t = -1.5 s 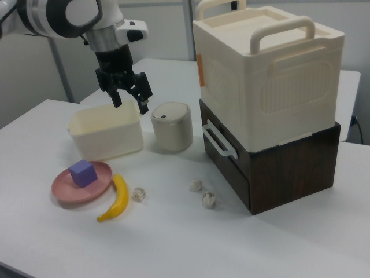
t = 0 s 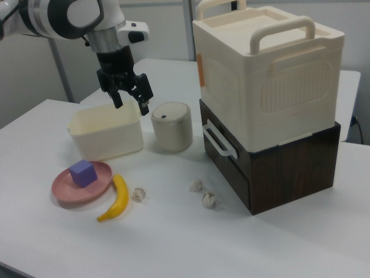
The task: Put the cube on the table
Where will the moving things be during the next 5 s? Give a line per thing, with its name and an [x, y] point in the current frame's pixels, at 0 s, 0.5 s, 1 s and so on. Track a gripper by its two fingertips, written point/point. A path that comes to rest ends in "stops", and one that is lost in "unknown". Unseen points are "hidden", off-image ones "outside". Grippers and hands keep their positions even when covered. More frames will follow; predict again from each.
gripper: [145, 113]/[121, 107] [141, 111]/[117, 106] [138, 119]/[112, 116] [121, 133]/[99, 127] [99, 151]/[81, 141] [98, 160]/[80, 150] [94, 165]/[79, 155] [90, 175]/[76, 165] [90, 175]/[77, 165] [87, 180]/[74, 172] [86, 180]/[77, 174]

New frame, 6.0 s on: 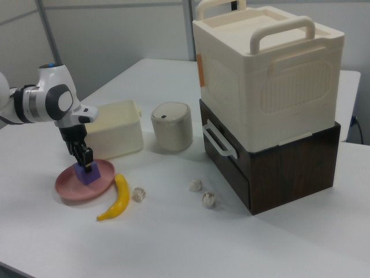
purple cube: [87, 171] [86, 171] [86, 170] [86, 170] [86, 170] [86, 170] [86, 170] [87, 169] [92, 166] [110, 168] [133, 170]
gripper: [89, 172]/[85, 168] [89, 170]/[86, 168] [91, 164]/[91, 164] [93, 162]/[88, 156] [86, 161]/[77, 151] [81, 168]/[73, 160] [86, 173]/[77, 164] [90, 173]/[84, 168] [92, 171]/[87, 165] [106, 157]/[102, 150] [137, 164]/[134, 157]

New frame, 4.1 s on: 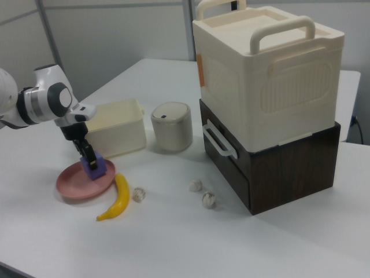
purple cube: [93, 166] [116, 168] [139, 171] [159, 173] [161, 170] stops
gripper: [95, 169]/[90, 163] [109, 155]/[104, 149] [144, 168]/[141, 160] [155, 174]/[152, 162] [154, 176]/[151, 164] [148, 165]/[145, 155] [145, 140]/[133, 132] [149, 117]/[129, 110] [147, 113]/[121, 108] [146, 118]/[121, 109] [147, 117]/[122, 106]

